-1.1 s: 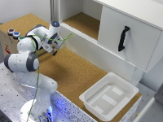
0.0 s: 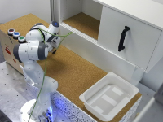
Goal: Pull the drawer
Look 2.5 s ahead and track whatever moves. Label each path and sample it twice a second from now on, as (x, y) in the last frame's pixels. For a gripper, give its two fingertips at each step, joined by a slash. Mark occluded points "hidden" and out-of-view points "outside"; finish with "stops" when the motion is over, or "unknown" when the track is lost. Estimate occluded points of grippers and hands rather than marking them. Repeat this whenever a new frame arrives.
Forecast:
wooden drawer: (31, 46) (31, 46) (31, 46) (32, 46) (34, 49) (35, 50)
gripper: (52, 47)/(45, 41) (51, 48)/(44, 42) (49, 48)/(45, 44) (48, 46)/(46, 45) (50, 48)/(49, 46) (56, 51)/(55, 50)

